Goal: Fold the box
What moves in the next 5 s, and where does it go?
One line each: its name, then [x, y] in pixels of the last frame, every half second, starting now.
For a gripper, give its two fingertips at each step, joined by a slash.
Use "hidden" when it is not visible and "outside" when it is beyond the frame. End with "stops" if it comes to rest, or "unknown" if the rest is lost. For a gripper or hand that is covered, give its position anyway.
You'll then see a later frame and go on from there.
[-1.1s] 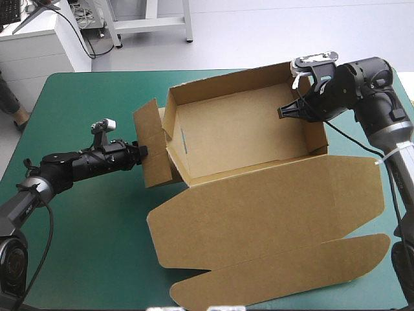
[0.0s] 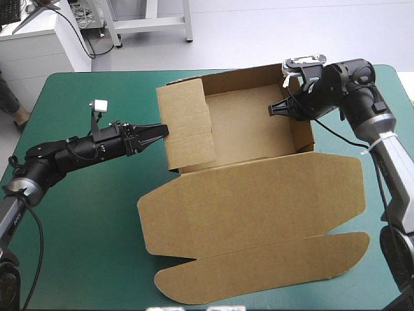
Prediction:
brown cardboard box: [253, 184] [246, 186] [239, 188] [231, 190] [222, 193] [212, 199] [213, 201] [217, 200] stops
left gripper: [167, 127]/[168, 132] [166, 127]/[167, 133] [165, 127]/[166, 134] [162, 128]/[164, 134] [155, 132]/[157, 134] [154, 137]/[158, 137] [160, 144]/[164, 144] [155, 143]/[168, 145] [127, 124]/[155, 127] [75, 92]/[115, 96] [46, 115]/[92, 115]
right gripper: [296, 118]/[301, 117] [288, 119]/[293, 118] [279, 121]/[284, 119] [270, 122]/[276, 121] [262, 126]/[268, 125] [258, 136]/[263, 135] [258, 142]/[263, 141] [256, 136]/[266, 133] [255, 125]/[273, 121] [256, 115]/[275, 112] [257, 114]/[273, 112]

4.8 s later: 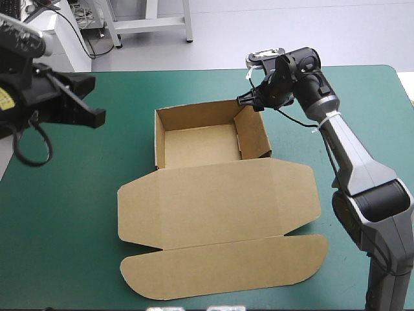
brown cardboard box: [218, 200] [219, 200] [220, 200] [257, 190] [303, 177] [347, 166] stops
left gripper: [47, 75]/[94, 79] [45, 163]/[91, 157] [43, 251]/[87, 235] [43, 266]/[87, 249] stops
right gripper: [257, 110]/[276, 107] [257, 120]/[270, 117] [257, 129]/[263, 127] [302, 131]/[307, 130] [357, 132]/[361, 132] [409, 133]/[413, 134] outside outside [358, 224]/[404, 227] [355, 229]/[401, 232] [352, 234]/[398, 238]

